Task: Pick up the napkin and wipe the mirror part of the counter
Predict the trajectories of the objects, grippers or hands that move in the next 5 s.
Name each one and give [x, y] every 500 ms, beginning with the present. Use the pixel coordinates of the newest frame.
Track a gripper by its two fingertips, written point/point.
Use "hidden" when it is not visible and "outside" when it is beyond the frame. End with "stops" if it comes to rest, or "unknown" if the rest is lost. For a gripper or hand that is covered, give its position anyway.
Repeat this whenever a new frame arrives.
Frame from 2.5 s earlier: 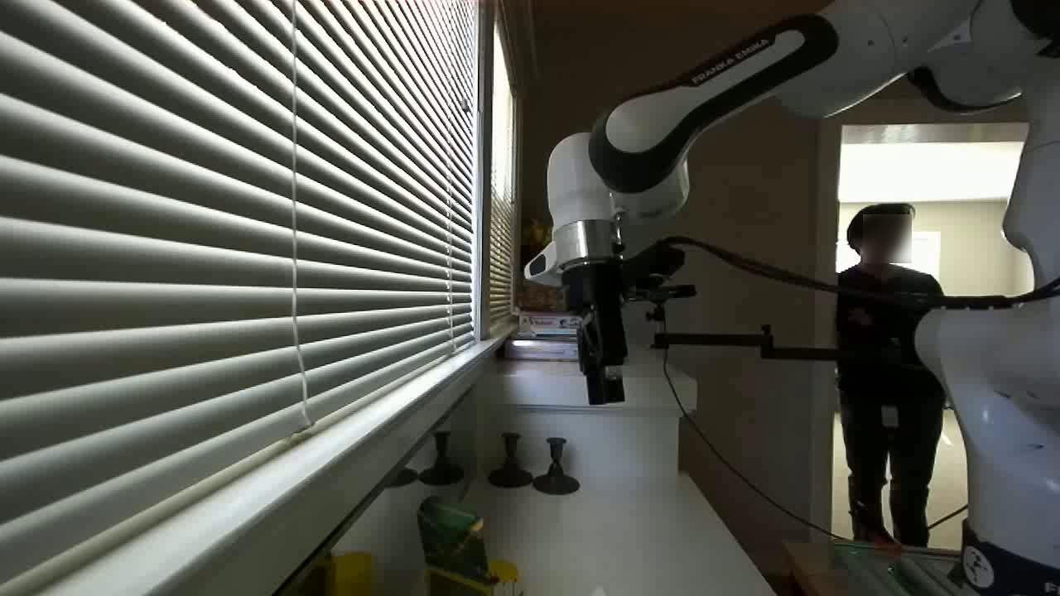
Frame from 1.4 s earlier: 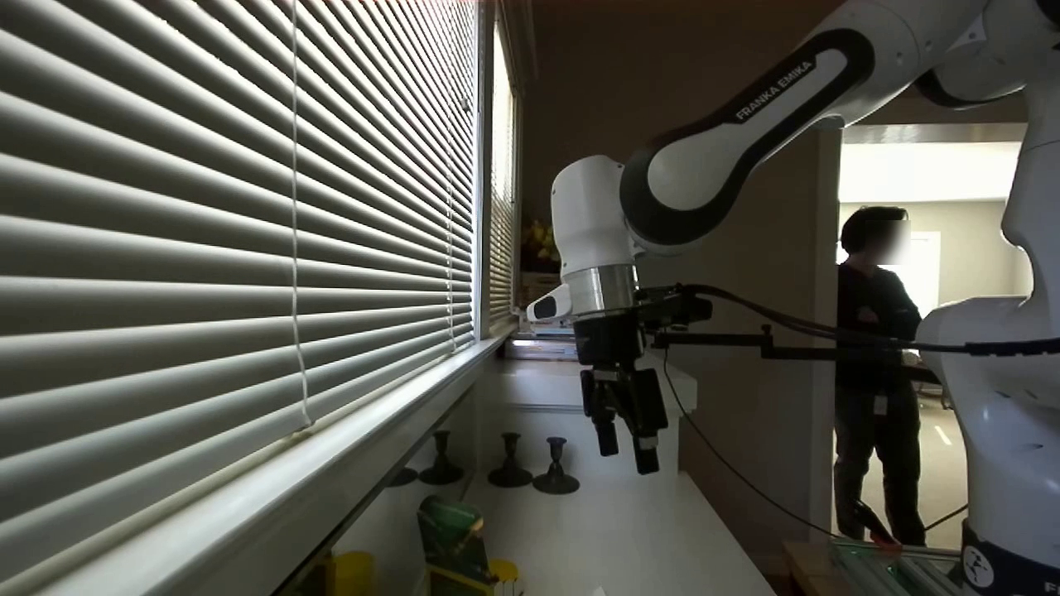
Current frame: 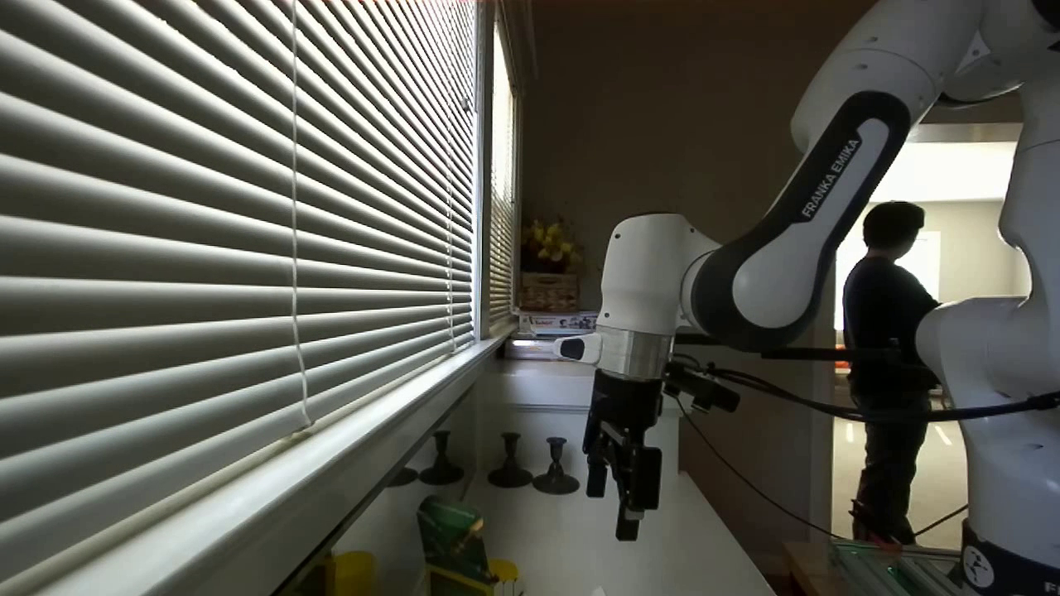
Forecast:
white napkin: hidden hidden hidden hidden hidden hidden hidden hidden [553, 581] [514, 517] [501, 473]
gripper: [595, 497]/[623, 537] [596, 527]/[626, 570] [584, 539]/[613, 587] [574, 566]/outside [560, 588]/outside outside outside outside [535, 562]/[535, 562] [516, 492]/[516, 492] [505, 443]/[505, 444]

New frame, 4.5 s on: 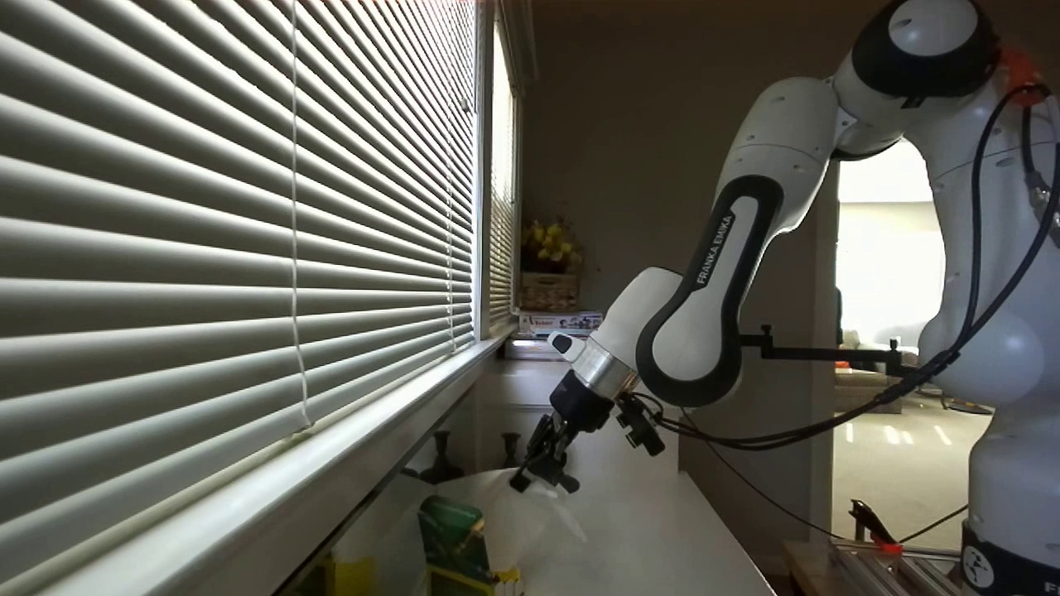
white napkin: [512, 513] [501, 470] [483, 466] [460, 485] [459, 490] [461, 521] [467, 523] [468, 500] [466, 472] [466, 479] [467, 511]
gripper: [515, 487]/[515, 488] [505, 442]/[505, 442] [487, 436]/[486, 437] [451, 459]/[451, 460] [448, 465]/[448, 466] [449, 507]/[449, 507] [451, 506]/[451, 506] [462, 447]/[462, 447] [456, 423]/[455, 423] [448, 446]/[448, 446] [448, 520]/[447, 520]

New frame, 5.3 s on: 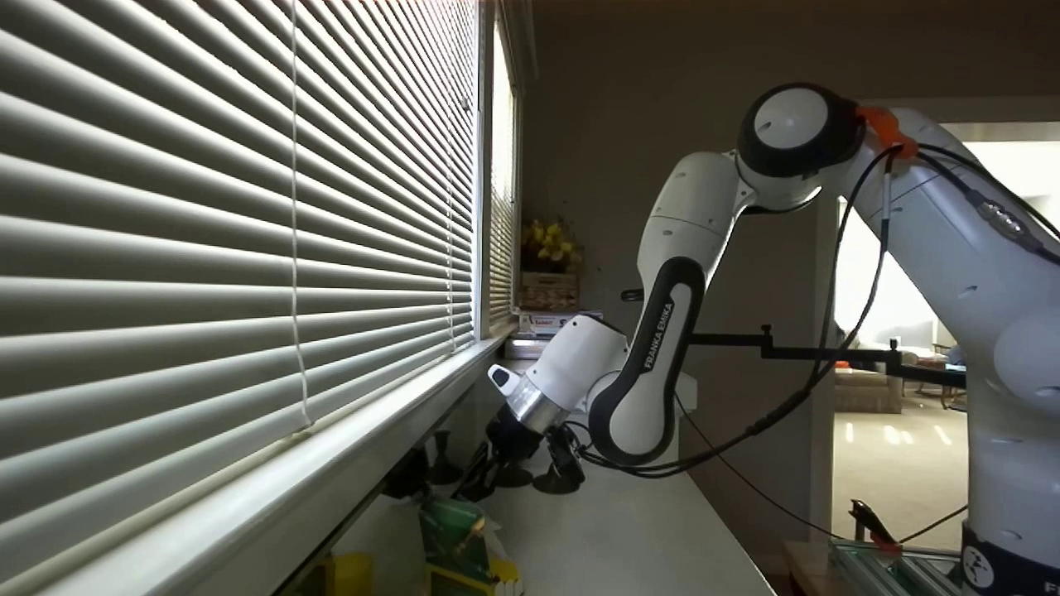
white napkin: [467, 528] [467, 506] [466, 484] [465, 482] [464, 503] [468, 513] [496, 525] [528, 533] [557, 549] [586, 568] [597, 580]
gripper: [450, 511]/[450, 511] [453, 484]/[453, 484] [448, 453]/[448, 453] [445, 451]/[444, 451] [445, 465]/[444, 466] [448, 493]/[448, 493] [483, 518]/[483, 519] [516, 504]/[517, 505] [543, 515]/[543, 516] [581, 543]/[582, 544] [597, 563]/[598, 564]

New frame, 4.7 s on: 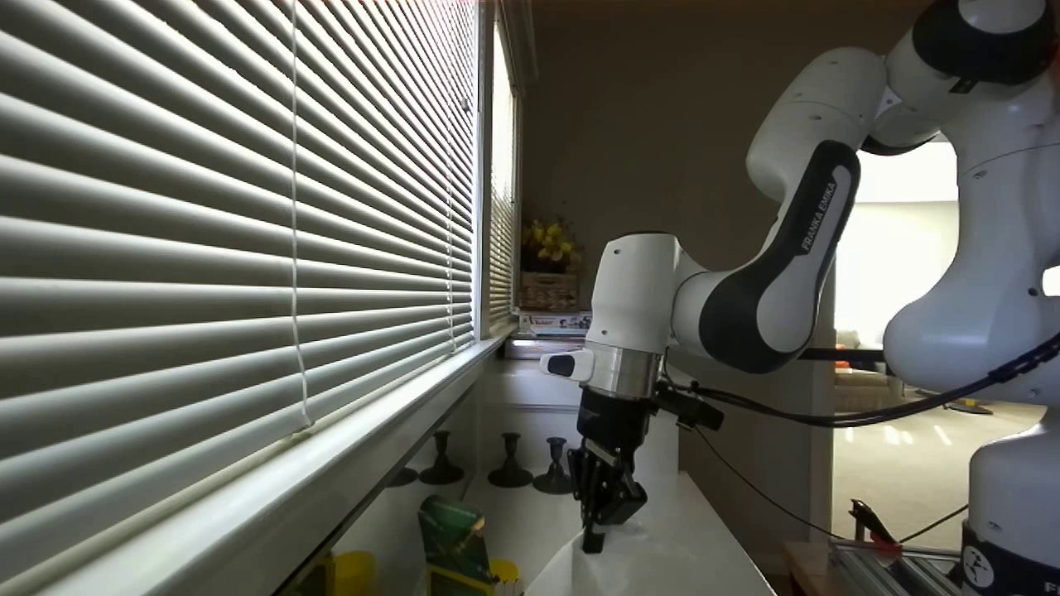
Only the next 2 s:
white napkin: [596, 573] [598, 584] [603, 591] [613, 594] hidden
gripper: [589, 550]/[590, 551] [595, 567]/[596, 568] [598, 576]/[599, 577] [602, 585]/outside [601, 577]/outside

